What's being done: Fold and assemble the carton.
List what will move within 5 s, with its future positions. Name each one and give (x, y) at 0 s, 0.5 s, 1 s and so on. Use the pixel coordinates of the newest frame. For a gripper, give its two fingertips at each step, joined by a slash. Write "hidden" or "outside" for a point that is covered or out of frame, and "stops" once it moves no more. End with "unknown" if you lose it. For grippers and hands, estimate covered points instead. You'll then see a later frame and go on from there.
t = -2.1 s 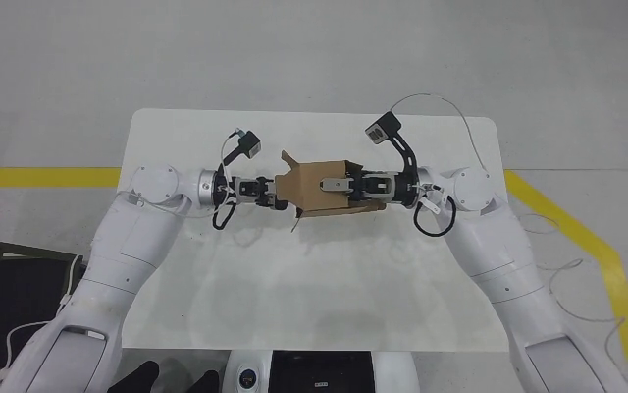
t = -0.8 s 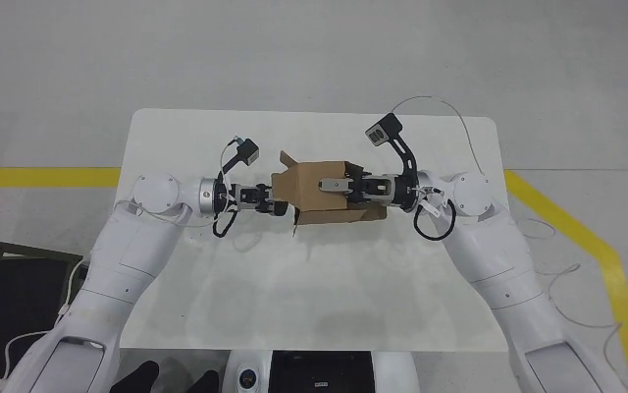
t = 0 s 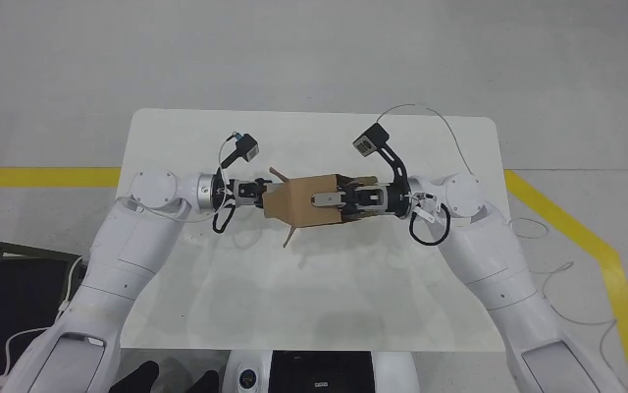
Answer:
brown cardboard carton: (317, 200) (330, 177) (327, 184) (324, 191) (324, 193) (324, 198) (319, 217) (320, 209) (323, 201) (334, 198) (337, 197)
robot's left gripper: (287, 200)/(290, 187) (283, 201)/(290, 191) (291, 207)/(304, 205) (284, 198)/(294, 190) (289, 204)/(299, 200) (282, 194)/(290, 186) (275, 189)/(284, 177) (281, 198)/(290, 191) (284, 201)/(294, 195) (276, 194)/(284, 187) (276, 195)/(285, 189)
robot's right gripper: (312, 201)/(312, 201) (327, 171)/(327, 172) (326, 170)/(326, 170) (317, 189)/(317, 189) (315, 190)/(315, 190) (321, 193)/(321, 193) (315, 223)/(315, 223) (317, 200)/(317, 200) (313, 202)/(313, 203) (330, 190)/(330, 190) (328, 194)/(328, 194)

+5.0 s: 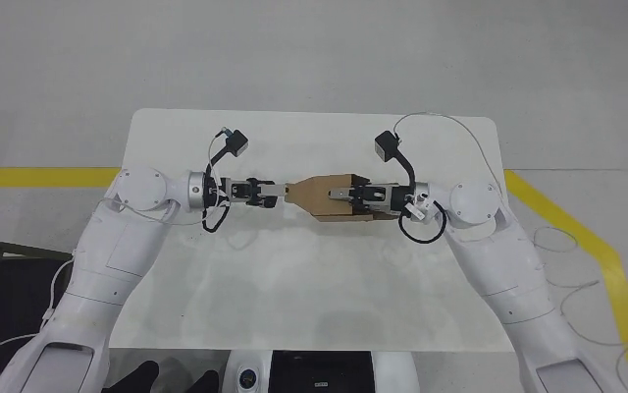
brown cardboard carton: (337, 197) (335, 197) (331, 196) (328, 197) (326, 197) (323, 197) (321, 196) (323, 197) (326, 200) (329, 203) (328, 209)
robot's left gripper: (276, 195)/(285, 189) (272, 200)/(286, 190) (272, 200)/(285, 189) (280, 202)/(291, 193) (280, 204)/(291, 195) (286, 204)/(293, 197) (285, 202)/(288, 195) (289, 205)/(291, 200) (293, 204)/(295, 198) (267, 182)/(268, 181) (254, 178)/(264, 198)
robot's right gripper: (328, 194)/(328, 194) (325, 193)/(325, 193) (320, 192)/(320, 192) (314, 190)/(314, 190) (313, 189)/(313, 189) (308, 191)/(308, 192) (311, 190)/(311, 190) (309, 190)/(308, 191) (308, 190)/(308, 190) (311, 202)/(311, 203) (308, 206)/(309, 207)

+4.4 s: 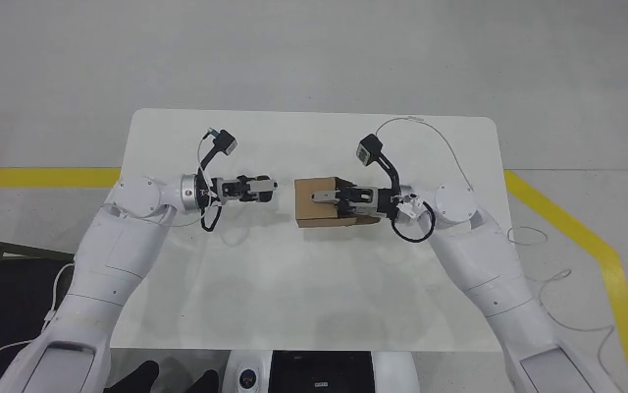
robot's left gripper: (271, 189)/(274, 184) (255, 177)/(263, 195) (252, 181)/(264, 208) (253, 185)/(266, 236) (266, 192)/(277, 247) (260, 193)/(273, 246) (280, 186)/(286, 245) (292, 184)/(295, 241) (299, 182)/(299, 238) stops
robot's right gripper: (312, 197)/(312, 197) (308, 206)/(308, 207) (313, 193)/(323, 211) (334, 192)/(339, 211) (341, 193)/(343, 211) (341, 193)/(343, 211) (341, 193)/(343, 211) (341, 193)/(343, 211) (341, 193)/(343, 211) (339, 209)/(346, 227) (345, 237)/(346, 238)

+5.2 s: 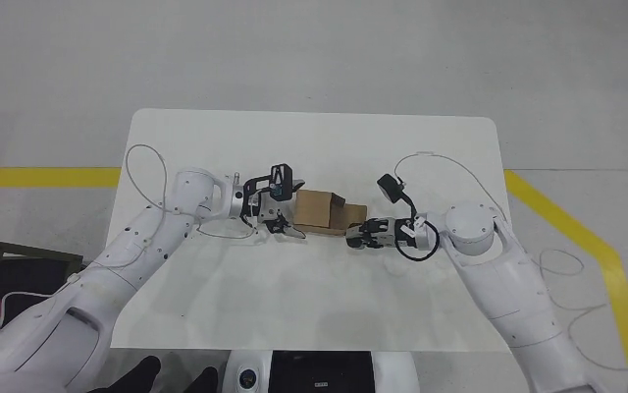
brown cardboard carton: (328, 213) (324, 217) (320, 219) (318, 217) (318, 216) (316, 216) (314, 215) (311, 214) stops
robot's right gripper: (344, 234)/(344, 234) (337, 224)/(337, 225) (323, 222)/(323, 222) (317, 219)/(317, 220) (341, 214)/(342, 214) (337, 205)/(337, 205) (328, 220)/(328, 220) (320, 216)/(320, 216) (310, 218)/(310, 218) (304, 214)/(304, 215) (312, 212)/(312, 212)

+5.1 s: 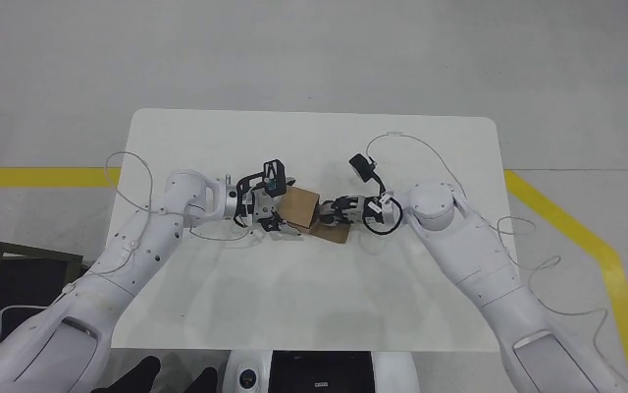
brown cardboard carton: (309, 213) (309, 213) (310, 213) (307, 211) (302, 210) (299, 209) stops
robot's right gripper: (318, 211)/(318, 212) (343, 220)/(349, 224) (338, 224)/(350, 234) (325, 219)/(335, 228) (319, 214)/(326, 223) (317, 210)/(320, 216) (320, 209)/(322, 213) (317, 211)/(319, 213) (313, 215)/(315, 216) (309, 213)/(312, 215) (315, 213)/(316, 213)

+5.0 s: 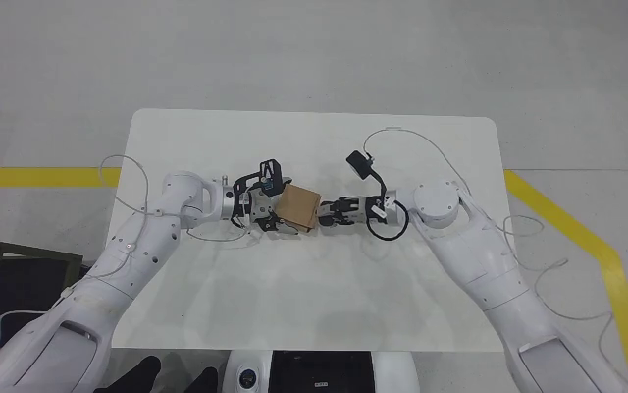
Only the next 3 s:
robot's left gripper: (288, 181)/(296, 234) (287, 181)/(295, 233) (288, 181)/(295, 234) (284, 187)/(292, 240) (247, 156)/(259, 209) (213, 126)/(237, 166) (201, 119)/(226, 158)
robot's right gripper: (315, 213)/(316, 213) (317, 216)/(317, 216) (309, 217)/(309, 217) (320, 207)/(321, 208) (349, 175)/(350, 175) (388, 130)/(394, 136) (417, 109)/(434, 113)

